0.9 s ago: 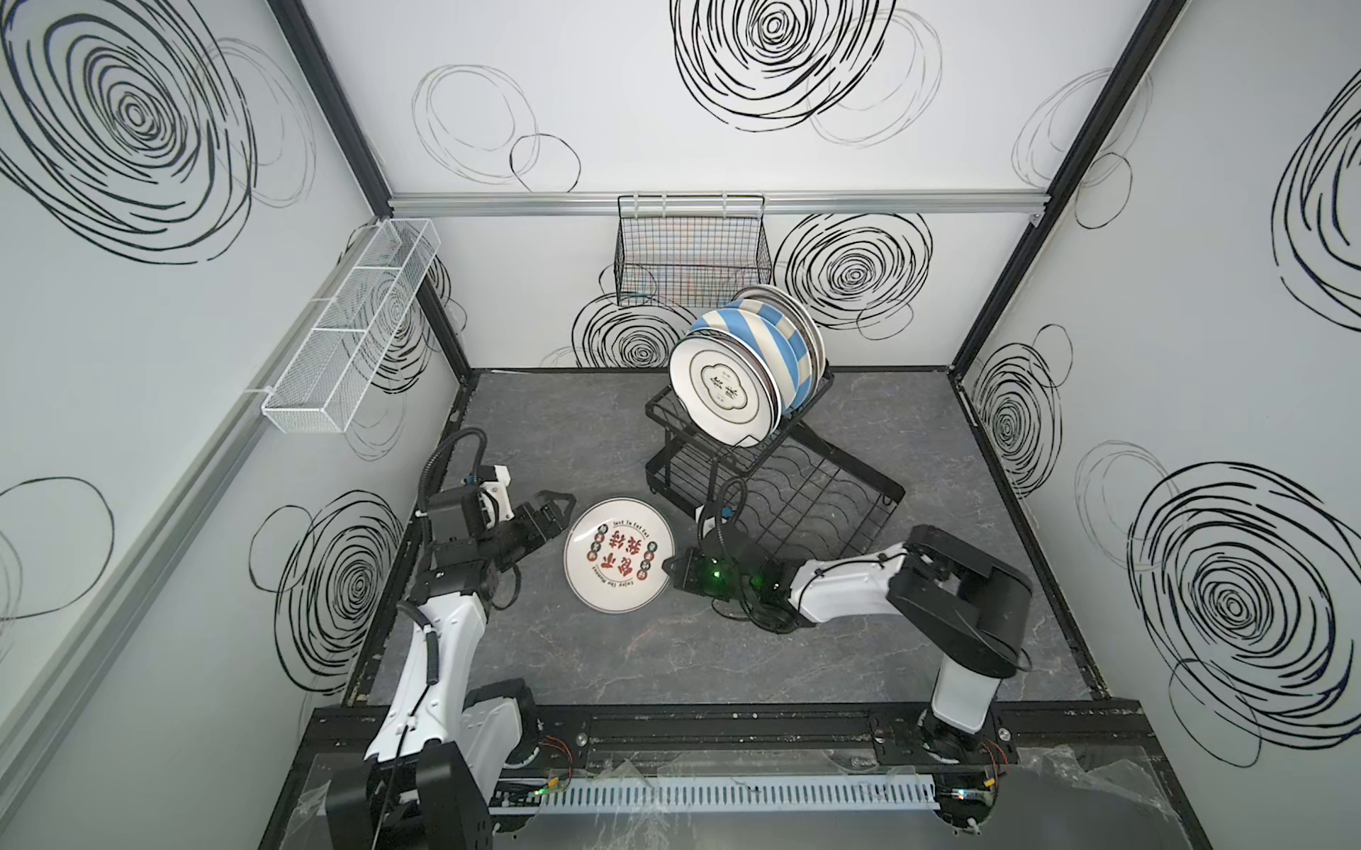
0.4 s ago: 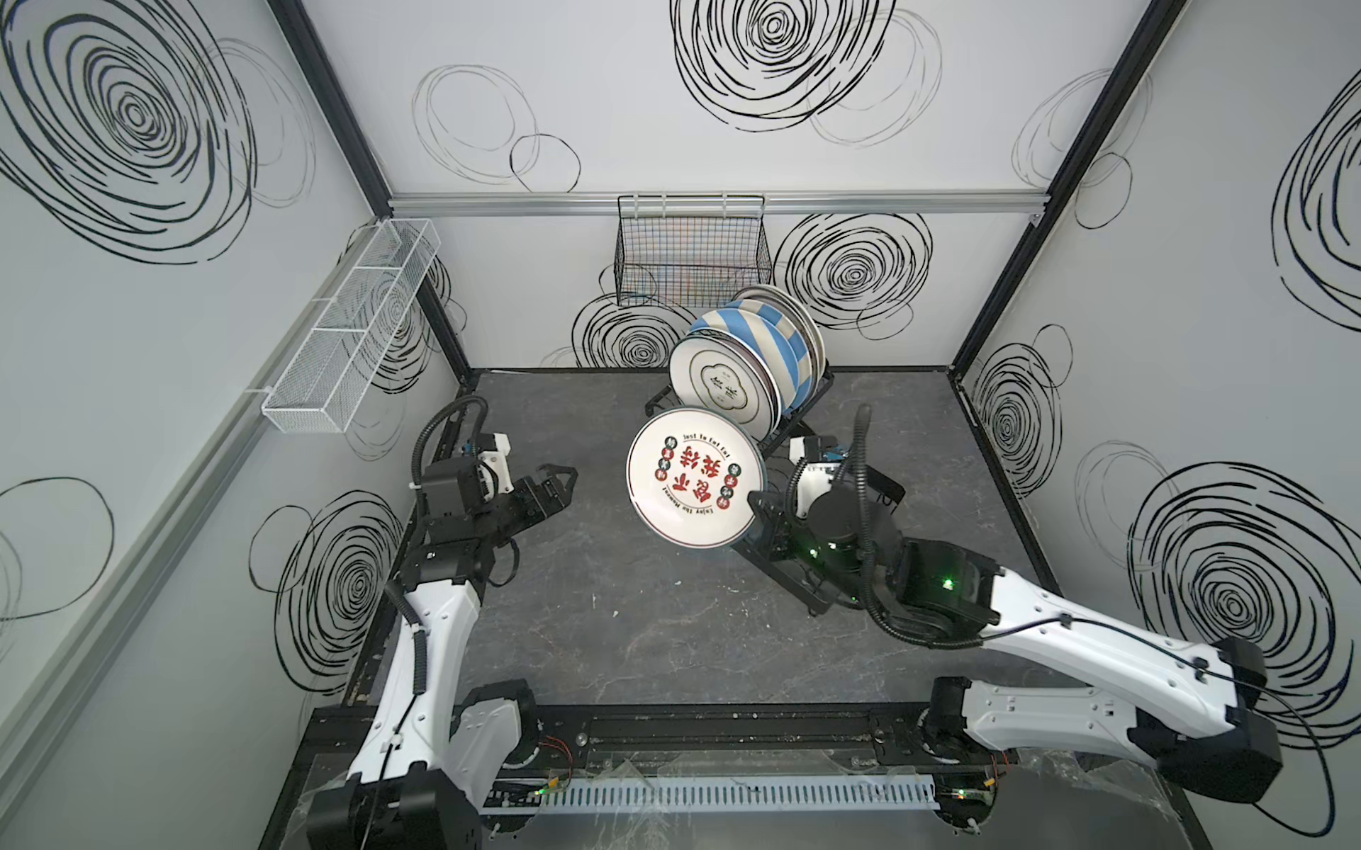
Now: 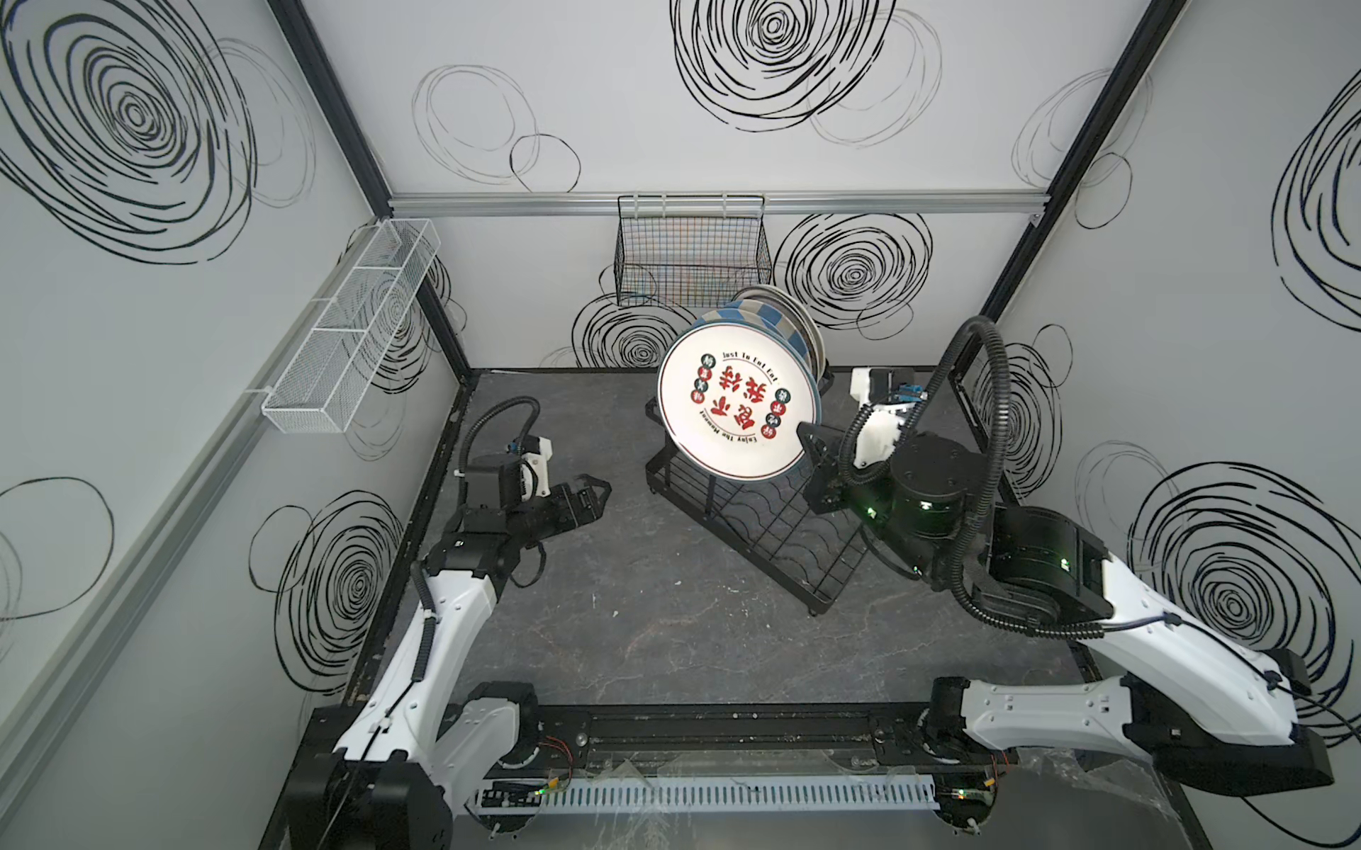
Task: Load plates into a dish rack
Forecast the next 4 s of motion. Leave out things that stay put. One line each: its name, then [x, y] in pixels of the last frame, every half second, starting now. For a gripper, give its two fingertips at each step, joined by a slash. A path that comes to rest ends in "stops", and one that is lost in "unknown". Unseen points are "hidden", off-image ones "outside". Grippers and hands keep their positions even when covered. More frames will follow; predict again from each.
white plate with red characters: [738, 399] [736, 389] [725, 387] [720, 388] [711, 395] [700, 406] stops
robot's left gripper: [567, 502]/[609, 487] [583, 500]/[625, 488] [569, 496]/[610, 481] [563, 496]/[603, 479] [559, 497]/[598, 480] [552, 497]/[592, 480] [519, 479]/[565, 460] [474, 521]/[524, 497] [525, 492]/[576, 488]
robot's right gripper: [797, 429]/[801, 428] [789, 412]/[793, 411] [782, 402]/[786, 401] [765, 409]/[769, 408] [758, 414]/[762, 413] [740, 418]/[750, 415] [745, 405]/[803, 392] [916, 462]/[978, 479] [898, 501]/[955, 516]

